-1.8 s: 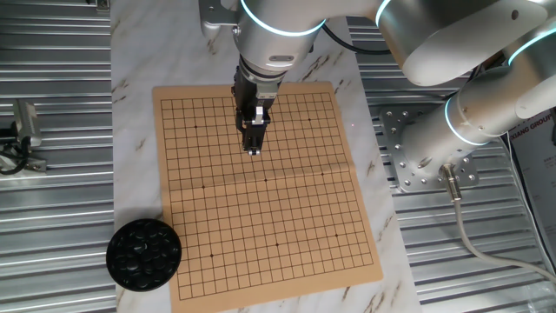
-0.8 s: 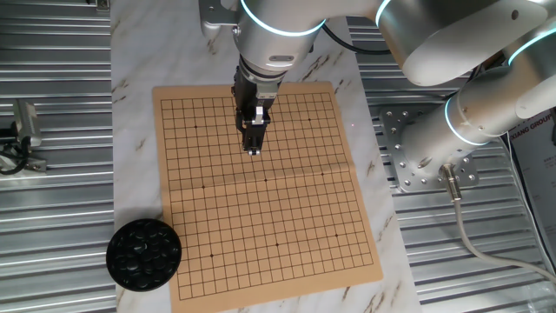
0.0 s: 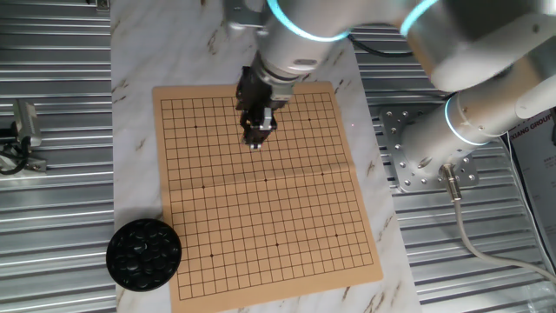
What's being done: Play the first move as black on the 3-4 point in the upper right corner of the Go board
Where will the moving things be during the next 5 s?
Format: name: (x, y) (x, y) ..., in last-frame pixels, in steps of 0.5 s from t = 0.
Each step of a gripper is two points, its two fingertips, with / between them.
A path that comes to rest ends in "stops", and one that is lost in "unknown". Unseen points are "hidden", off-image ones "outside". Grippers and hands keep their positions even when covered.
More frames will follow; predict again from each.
gripper: (245, 138)/(240, 110) (240, 131)/(238, 120) (240, 125)/(240, 125) (241, 125)/(241, 125) (241, 125)/(241, 125) (242, 125)/(242, 125) (241, 126)/(241, 126) (214, 131)/(214, 131) (173, 169)/(173, 169) (159, 218)/(159, 218) (136, 239)/(136, 239)

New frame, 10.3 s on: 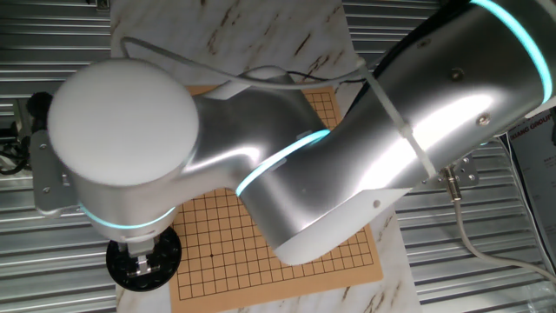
gripper: (136, 245)/(136, 245) (133, 249)/(133, 249) (131, 255)/(131, 255) (129, 261)/(129, 261) (130, 263)/(130, 263) (129, 265)/(129, 265) (128, 268)/(127, 258) stops

